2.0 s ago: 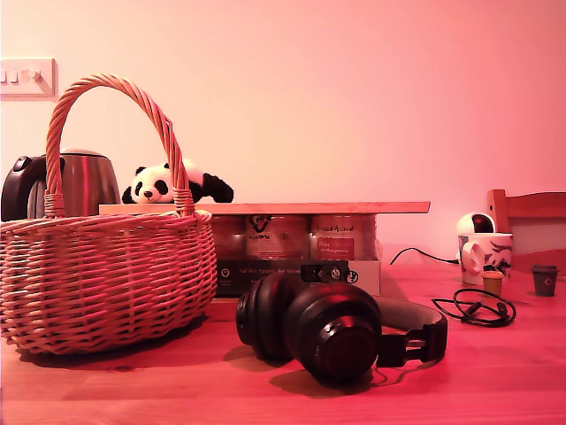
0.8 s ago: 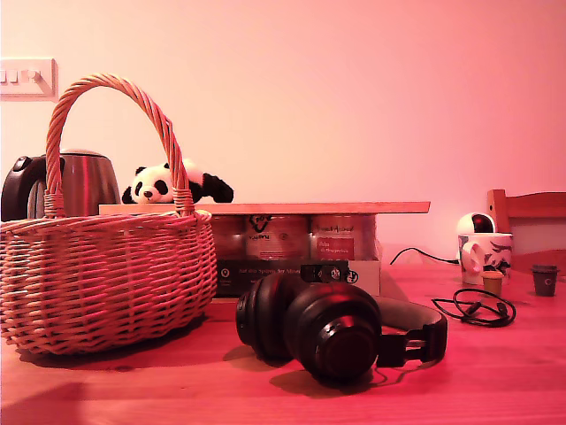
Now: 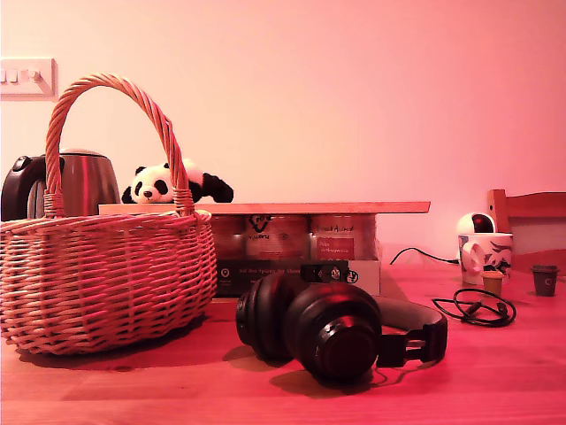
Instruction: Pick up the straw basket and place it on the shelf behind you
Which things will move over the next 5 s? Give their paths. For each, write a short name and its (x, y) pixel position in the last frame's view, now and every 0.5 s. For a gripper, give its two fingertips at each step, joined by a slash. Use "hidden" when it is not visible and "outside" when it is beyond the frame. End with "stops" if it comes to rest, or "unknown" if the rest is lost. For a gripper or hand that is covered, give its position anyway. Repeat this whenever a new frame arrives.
woven straw basket: (106, 252) (106, 252) (106, 252) (106, 252) (105, 252) (106, 252) (121, 239) (143, 158) (175, 102) (223, 80) (266, 86)
black robot gripper: outside outside (65, 38)/(70, 14) (88, 73)/(93, 48) (110, 107)/(116, 83) (127, 109)/(130, 95) (145, 90)/(146, 79) (148, 26)/(149, 15) outside outside outside

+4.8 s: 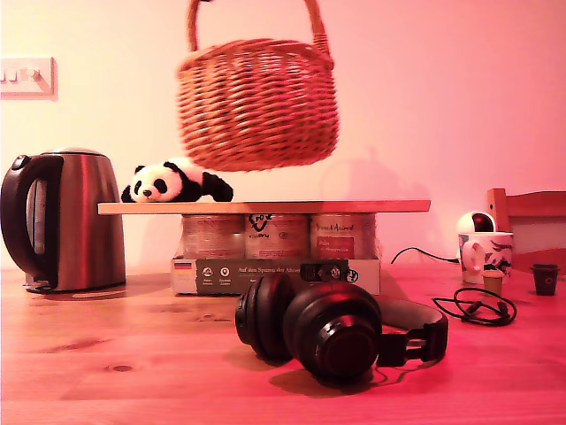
woven straw basket: (257, 80) (284, 100) (301, 118) (286, 126) (285, 129) (279, 133) stops
black robot gripper: outside outside (292, 24)/(291, 16) (279, 34)/(278, 26) (279, 39)/(278, 31) (287, 39)/(282, 18) (286, 54)/(281, 28) (283, 58)/(278, 32) (276, 44)/(272, 21) outside outside

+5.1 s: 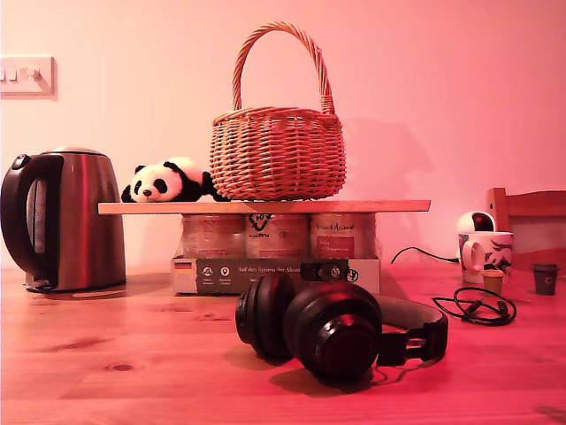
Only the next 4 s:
black robot gripper: outside outside outside outside outside (147, 24)/(150, 16) (98, 79)/(102, 73) (51, 52)/(54, 44) (29, 27)/(31, 18)

